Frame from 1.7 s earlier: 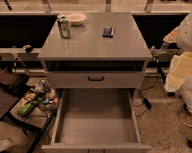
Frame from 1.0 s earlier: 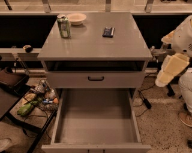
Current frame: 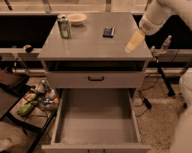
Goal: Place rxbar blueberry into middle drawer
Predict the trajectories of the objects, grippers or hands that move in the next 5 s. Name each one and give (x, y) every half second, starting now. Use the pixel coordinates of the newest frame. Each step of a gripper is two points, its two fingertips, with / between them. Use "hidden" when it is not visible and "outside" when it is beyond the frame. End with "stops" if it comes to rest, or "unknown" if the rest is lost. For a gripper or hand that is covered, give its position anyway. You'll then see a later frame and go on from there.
robot gripper with yellow fingers: (128, 51)/(145, 32) (126, 47)/(145, 30) (120, 41)/(144, 26) (112, 34)/(140, 22) (104, 27)/(132, 20) (100, 28)/(127, 22) (97, 31)/(123, 27) (95, 35)/(120, 30) (97, 34)/(118, 31) (101, 33)/(115, 32) (106, 33)/(117, 32)

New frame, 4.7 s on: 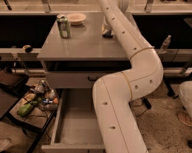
dark blue snack bar: (108, 33) (114, 32) (119, 31) (130, 32) (155, 39) (173, 48) (175, 60) (177, 71) (175, 76) (166, 82) (146, 95)
robot gripper with yellow fingers: (103, 33)/(113, 33) (108, 33)/(119, 32) (113, 33)/(125, 31) (124, 33)/(136, 32) (148, 40)/(160, 37) (167, 49)/(178, 46) (173, 62)/(180, 58) (176, 74)/(181, 68) (172, 78)/(178, 73) (163, 85)/(169, 80) (144, 99)/(150, 92)

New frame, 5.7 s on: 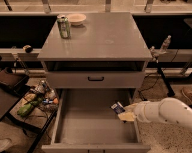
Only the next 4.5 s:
dark blue snack bar: (120, 112) (104, 118) (98, 118) (89, 119) (86, 119) (85, 119) (86, 118) (87, 123) (87, 124) (87, 124)
robot gripper with yellow fingers: (119, 117)/(124, 108) (103, 122)/(108, 114) (96, 123)/(101, 115) (86, 122)/(92, 115) (83, 123)/(88, 115) (82, 122)/(88, 115) (83, 122)/(88, 114) (80, 124)/(90, 112) (78, 127)/(92, 110) (78, 134)/(93, 115)

